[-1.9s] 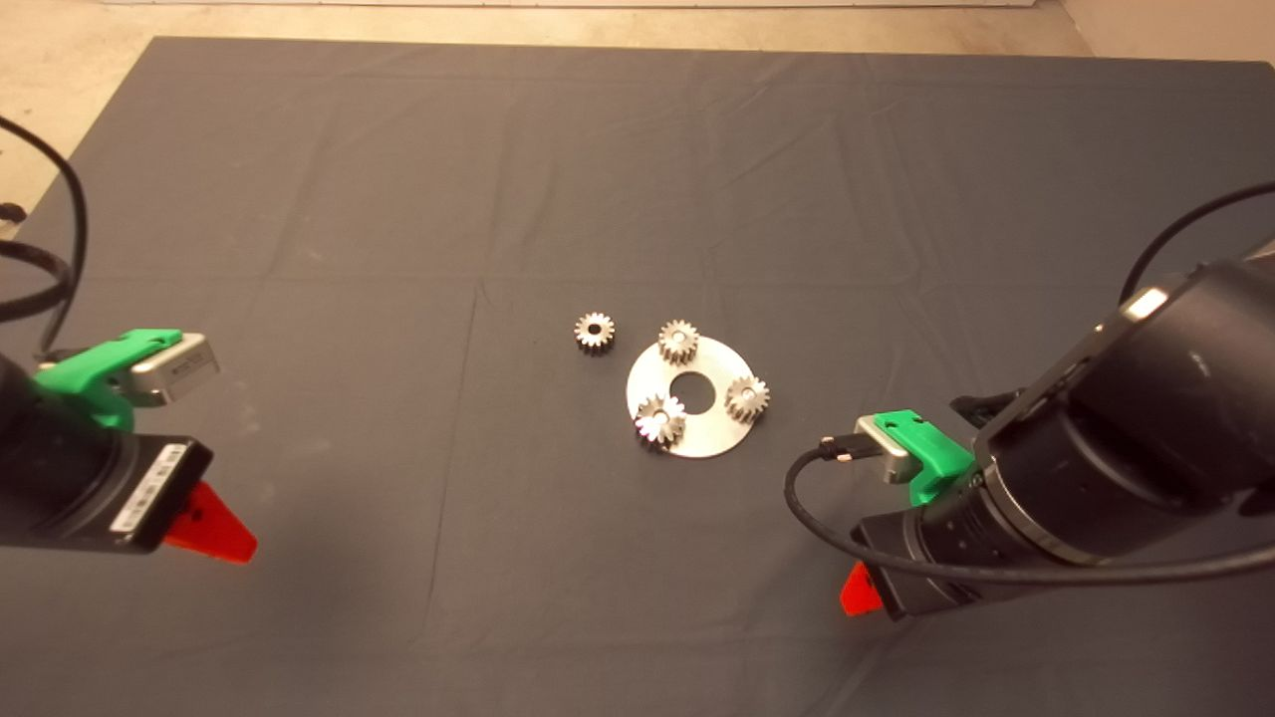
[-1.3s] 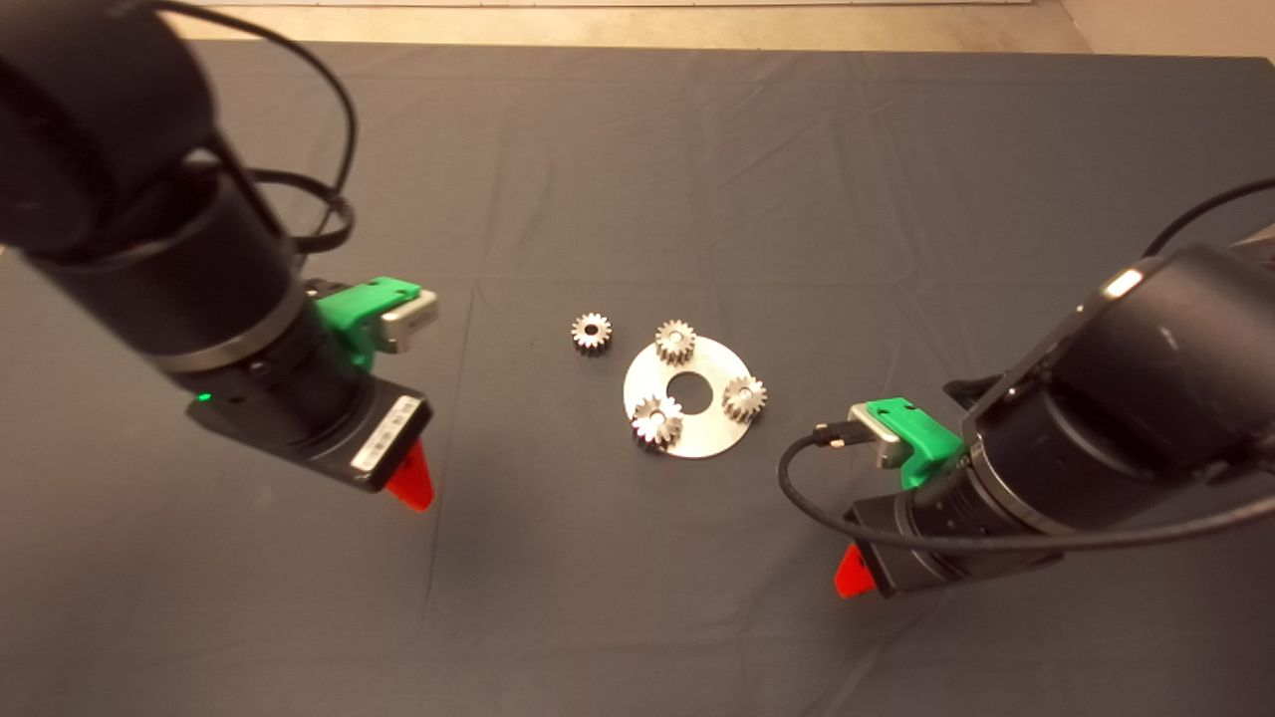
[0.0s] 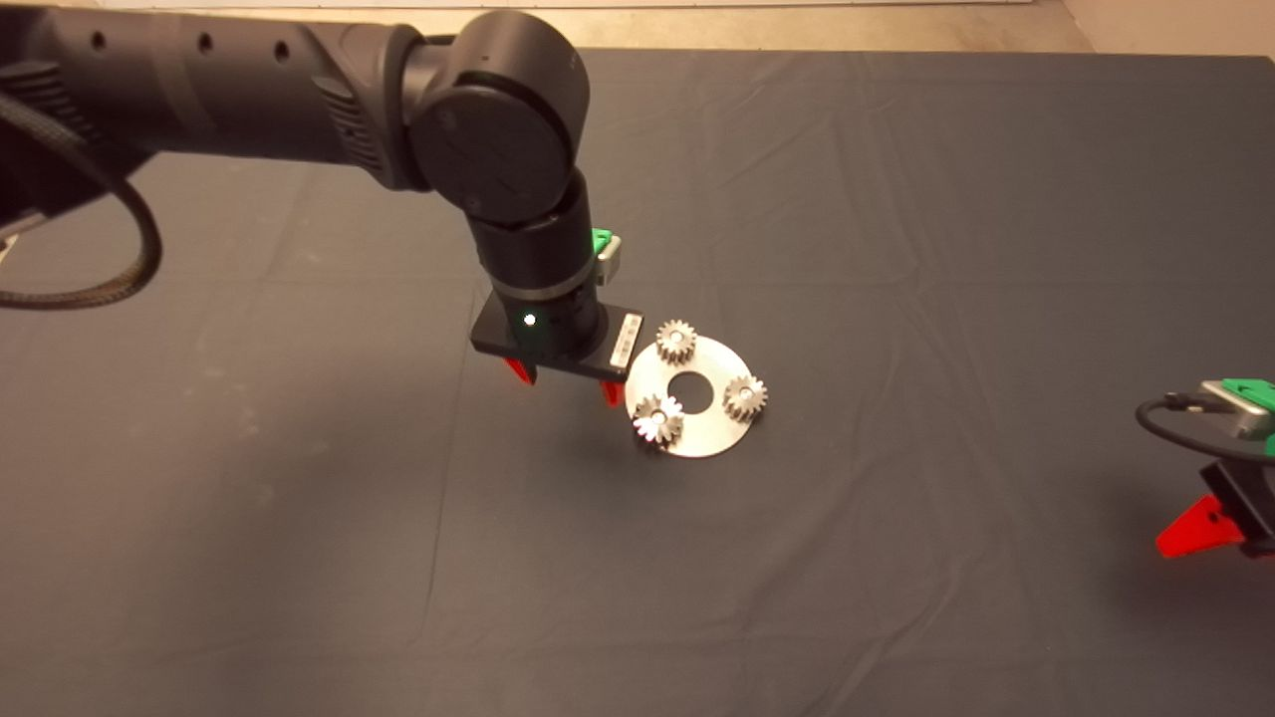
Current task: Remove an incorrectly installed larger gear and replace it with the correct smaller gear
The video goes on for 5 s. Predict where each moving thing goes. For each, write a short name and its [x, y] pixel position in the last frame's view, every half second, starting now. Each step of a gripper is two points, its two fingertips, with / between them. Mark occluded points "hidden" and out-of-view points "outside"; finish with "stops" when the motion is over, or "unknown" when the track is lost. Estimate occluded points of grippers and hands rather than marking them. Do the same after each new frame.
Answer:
robot's left gripper: [542, 383]/[609, 394] [559, 390]/[619, 391] [655, 391]/[704, 394] [651, 387]/[710, 390] [647, 404]/[714, 407] [644, 413]/[718, 416] [640, 405]/[718, 410] [638, 401]/[715, 408] [629, 421]/[706, 424] [623, 433]/[701, 436] [622, 430]/[699, 433]
robot's right gripper: [1174, 553]/[1248, 556] [1172, 517]/[1244, 520] [1174, 518]/[1244, 519] [1174, 518]/[1244, 519] [1164, 515]/[1233, 515] [1164, 516]/[1233, 516] [1164, 516]/[1233, 516] [1164, 516]/[1233, 516] [1165, 507]/[1235, 507] [1168, 494]/[1238, 494] [1169, 494]/[1239, 495]

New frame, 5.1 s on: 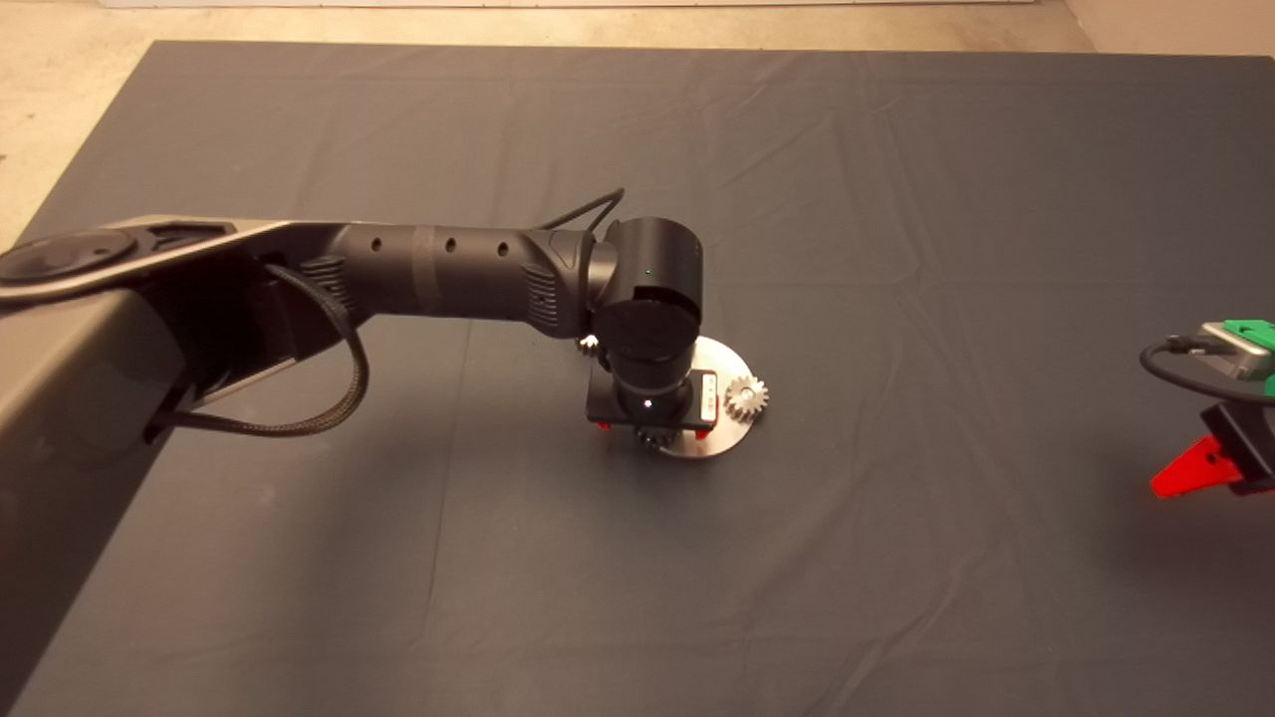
large metal gear: [659, 420] [659, 420] [659, 420] [659, 420] [659, 420] [659, 420] [658, 420] [654, 408] [645, 382] [631, 361] [536, 405]
robot's left gripper: [622, 429]/[698, 431] [624, 423]/[696, 425] [630, 419]/[691, 421] [634, 419]/[687, 421] [642, 422]/[686, 424] [644, 422]/[684, 424] [645, 422]/[682, 423] [646, 422]/[680, 423] [639, 389]/[675, 391] [620, 354]/[658, 356] [505, 389]/[539, 388]

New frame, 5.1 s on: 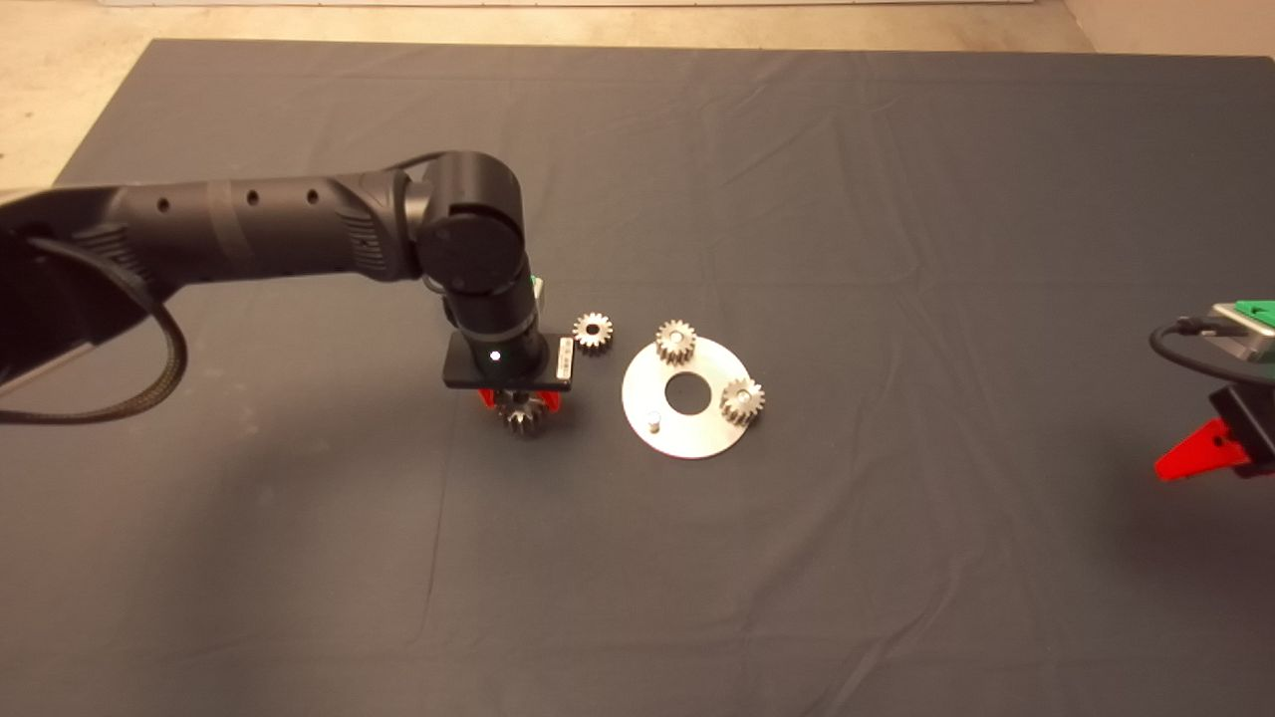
robot's left gripper: [509, 401]/[542, 400] [502, 399]/[534, 399] [502, 397]/[536, 398] [499, 397]/[540, 398] [488, 397]/[542, 398] [494, 391]/[553, 394] [496, 349]/[559, 352] [550, 336]/[611, 340] stops
robot's right gripper: [1172, 478]/[1242, 478] [1170, 478]/[1240, 478] [1158, 473]/[1227, 472] [1147, 470]/[1216, 469] stops

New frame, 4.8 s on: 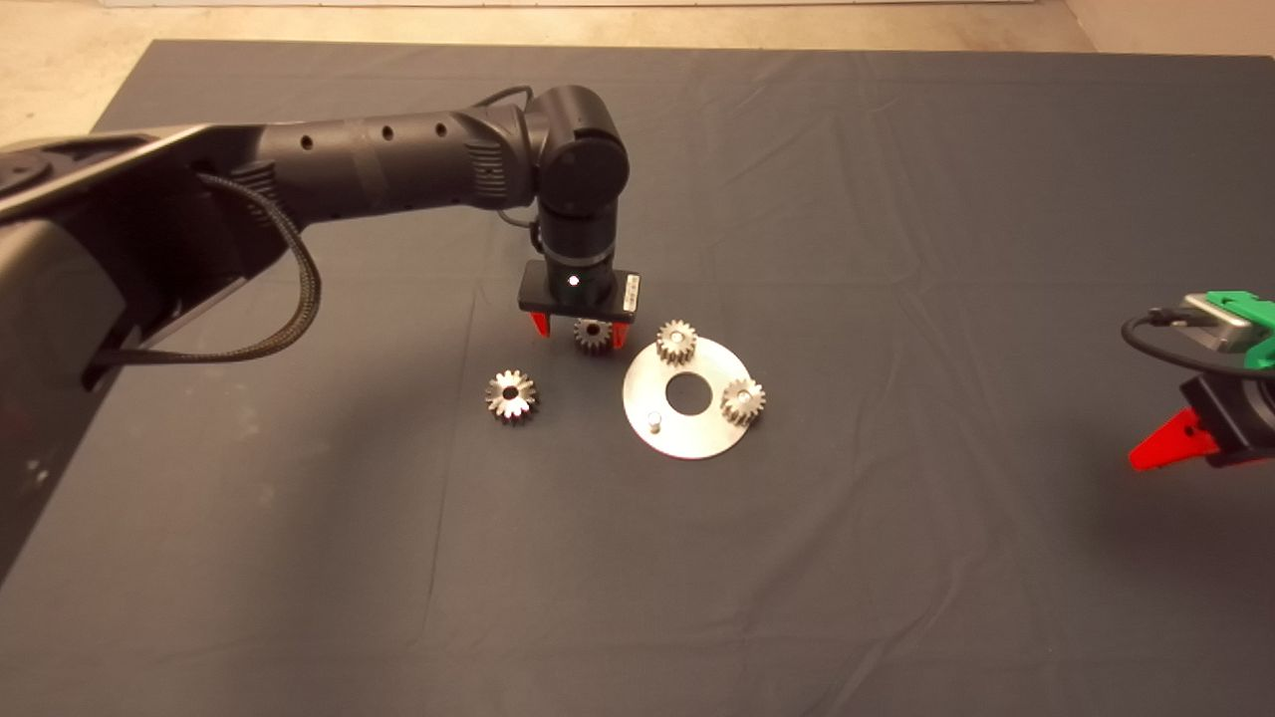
robot's left gripper: [559, 336]/[615, 341] [560, 332]/[616, 336] [574, 332]/[630, 336] [570, 329]/[624, 334] [572, 329]/[621, 334] [573, 347]/[622, 351] [574, 343]/[622, 348] stops
robot's right gripper: [1146, 468]/[1215, 468] [1146, 468]/[1215, 467] [1146, 465]/[1215, 465] [1139, 459]/[1208, 459] [1139, 453]/[1207, 453] [1137, 453]/[1206, 453] [1136, 452]/[1205, 452] [1129, 451]/[1197, 450] [1126, 450]/[1194, 450] [1114, 448]/[1181, 446] [1113, 448]/[1180, 446]

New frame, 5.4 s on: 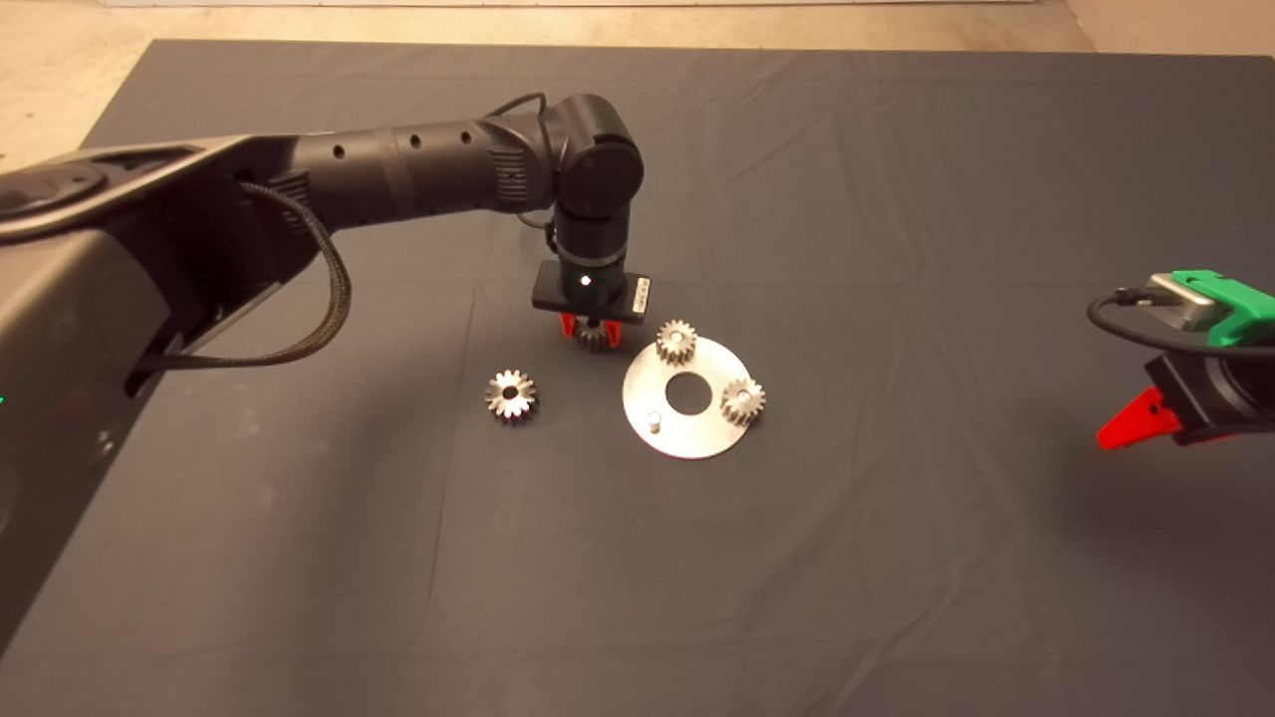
small metal gear: [592, 331] [592, 302] [613, 299] [626, 338] [620, 376] [625, 391] [643, 399] [652, 411] [655, 422] [654, 417] [655, 428]
robot's left gripper: [585, 337]/[609, 340] [584, 297]/[604, 299] [605, 298]/[626, 301] [629, 327]/[653, 330] [607, 399]/[634, 401] [620, 389]/[645, 390] [641, 403]/[665, 403] [647, 415]/[671, 415] [651, 427]/[674, 427] stops
robot's right gripper: [1113, 447]/[1180, 446] [1113, 447]/[1180, 446] [1113, 446]/[1180, 445] [1105, 441]/[1171, 439] [1092, 439]/[1157, 436] [1083, 437]/[1147, 433] [1077, 436]/[1141, 431] [1074, 426]/[1138, 422] stops

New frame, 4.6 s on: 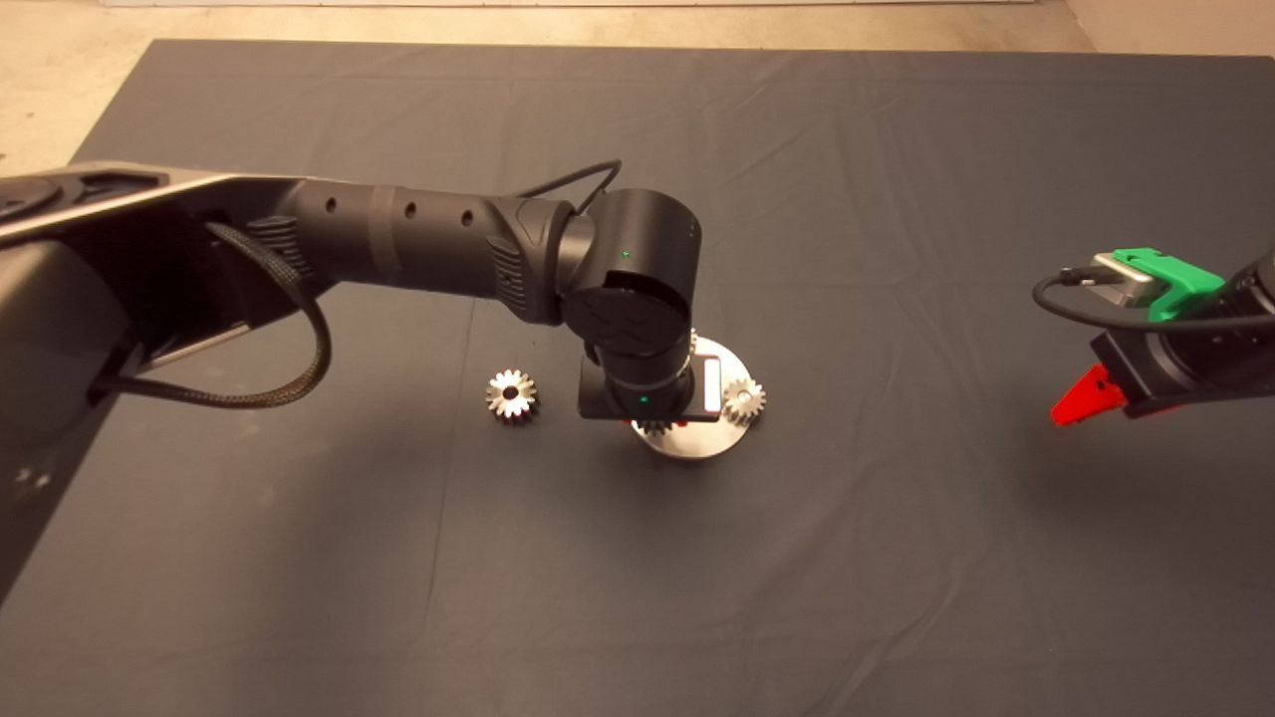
robot's left gripper: [650, 420]/[672, 420] [650, 434]/[672, 434] [652, 436]/[673, 436] [659, 432]/[680, 432] [660, 430]/[681, 430] [659, 430]/[680, 430] [654, 425]/[675, 425] [653, 423]/[674, 423] [655, 434]/[676, 435] [661, 448]/[683, 449] [654, 435]/[675, 436]
robot's right gripper: [1067, 424]/[1130, 419] [1067, 424]/[1130, 419] [1067, 424]/[1130, 419] [1066, 422]/[1129, 418] [1061, 420]/[1123, 415] [1060, 420]/[1123, 415] [1047, 419]/[1108, 412] [1047, 419]/[1108, 412] [1042, 418]/[1104, 412] stops

